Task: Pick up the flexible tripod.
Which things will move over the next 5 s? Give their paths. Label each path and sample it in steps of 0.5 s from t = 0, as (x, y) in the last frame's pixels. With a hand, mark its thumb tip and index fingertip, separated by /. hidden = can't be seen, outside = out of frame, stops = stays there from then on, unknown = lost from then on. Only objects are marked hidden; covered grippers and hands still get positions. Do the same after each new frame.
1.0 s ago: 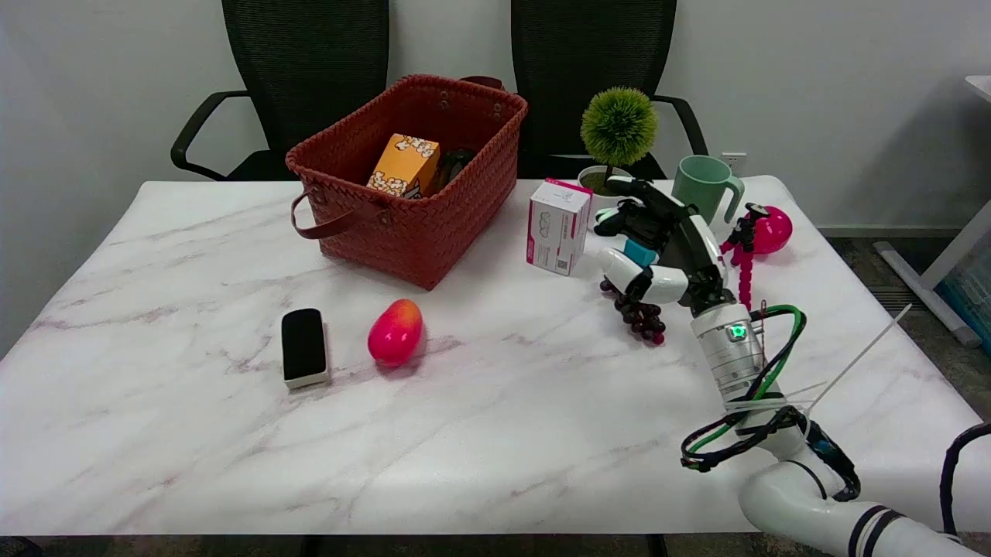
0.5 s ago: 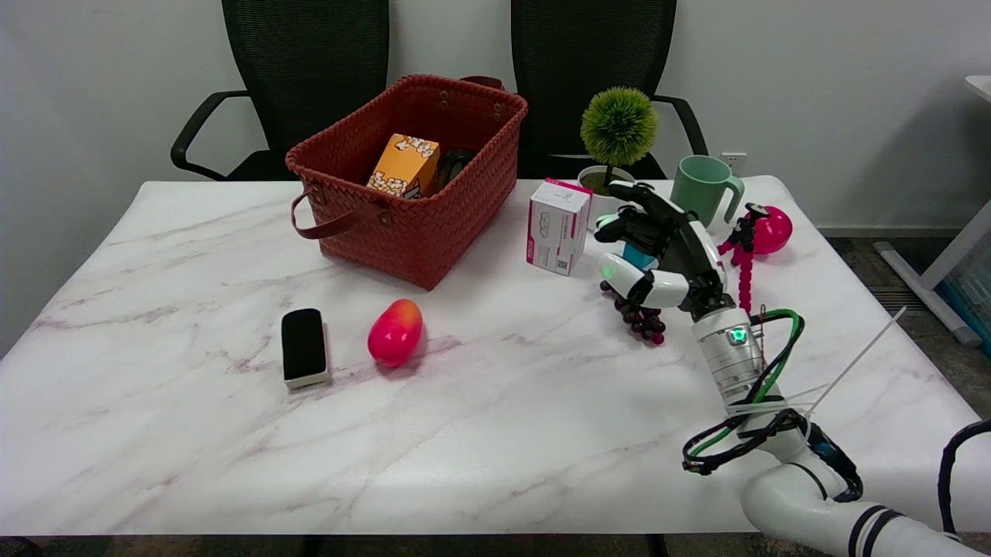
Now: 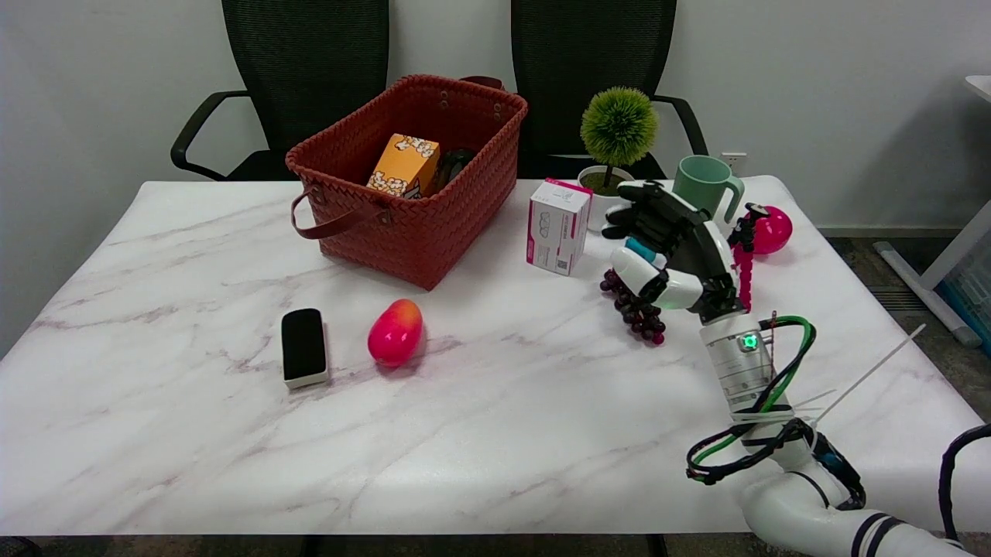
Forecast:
five-fingered robot hand: (615, 255)/(619, 189) (672, 248)/(667, 201) (745, 256)/(748, 211) (803, 263)/(815, 217) (800, 261)/(825, 209) (784, 257)/(811, 205) (759, 251)/(782, 203) (734, 246)/(754, 201) (714, 247)/(734, 205) (705, 241)/(723, 211) (703, 237)/(717, 215)

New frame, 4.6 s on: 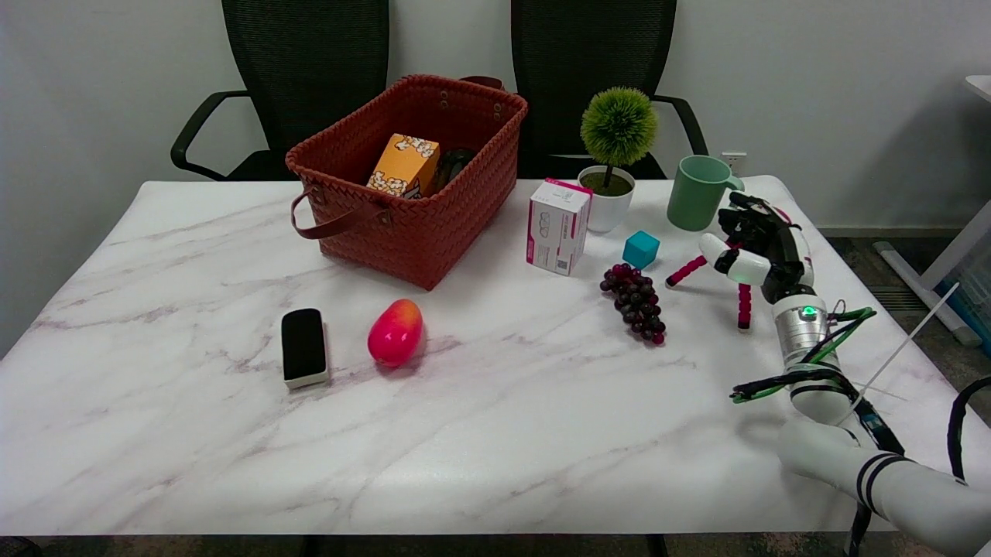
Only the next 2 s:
pink flexible tripod: (728, 263) (724, 266) (722, 268) (723, 263) (723, 227)
five-fingered robot hand: (703, 240)/(722, 212) (703, 236)/(716, 215) (703, 231)/(711, 216) (700, 217)/(712, 206) (698, 176)/(712, 166)

